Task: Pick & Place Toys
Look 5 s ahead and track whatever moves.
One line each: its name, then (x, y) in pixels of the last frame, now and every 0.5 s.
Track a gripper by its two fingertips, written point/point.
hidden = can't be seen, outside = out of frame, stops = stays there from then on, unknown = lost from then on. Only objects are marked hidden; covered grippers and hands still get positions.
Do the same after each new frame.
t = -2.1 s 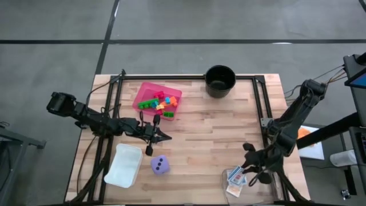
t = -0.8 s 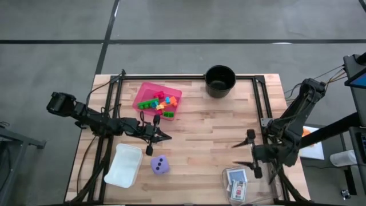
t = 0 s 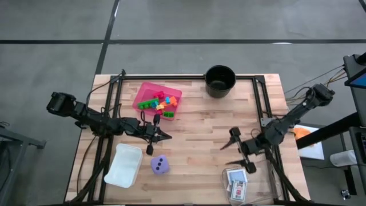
robot's left gripper: (172, 138)/(172, 138) (172, 138)/(172, 139) (172, 138)/(172, 139) (172, 138)/(172, 138) (172, 138)/(172, 138) (171, 139)/(171, 140) (170, 140)/(170, 140) (170, 143)/(169, 147) (168, 147)/(166, 160) (158, 157)/(157, 169) (162, 167)/(160, 180)
robot's right gripper: (227, 165)/(222, 152) (239, 144)/(235, 131) (244, 136)/(242, 124) (239, 133)/(238, 121) (232, 126)/(233, 115) (230, 126)/(231, 115) stops

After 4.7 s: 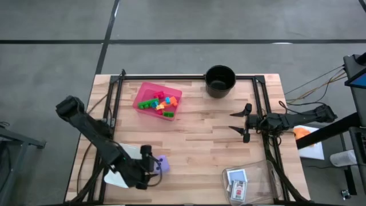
purple foam die: (160, 165) (160, 165) (158, 159) (156, 156) (156, 156) (156, 156) (156, 156) (156, 153) (157, 151) stops
robot's left gripper: (159, 161)/(158, 174) (161, 168)/(158, 180) (158, 164)/(156, 175) (155, 160)/(155, 165) (156, 162)/(156, 162) (159, 162)/(159, 162) (155, 163)/(154, 167) (152, 154)/(151, 162) (155, 154)/(154, 158) (155, 155)/(155, 155) (157, 155)/(157, 155)

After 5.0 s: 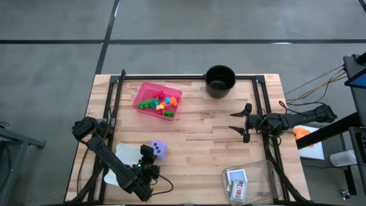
purple foam die: (158, 150) (158, 152) (158, 152) (160, 148) (163, 144) (165, 142) (165, 143) (163, 144) (150, 147) (135, 154) (128, 163)
robot's left gripper: (157, 155)/(157, 155) (158, 155)/(158, 155) (159, 153)/(159, 157) (162, 143)/(161, 155) (164, 137)/(163, 149) (168, 140)/(167, 150) (168, 140)/(168, 149) (167, 141)/(166, 150) (159, 143)/(159, 151) (140, 150)/(140, 158) (137, 146)/(139, 161)

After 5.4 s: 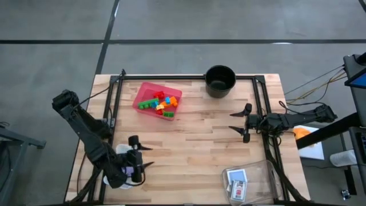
robot's left gripper: (153, 148)/(154, 161) (159, 153)/(159, 162) (162, 158)/(160, 167) (154, 134)/(153, 143) (141, 128)/(139, 137) (144, 123)/(143, 131) (147, 121)/(146, 129) stops

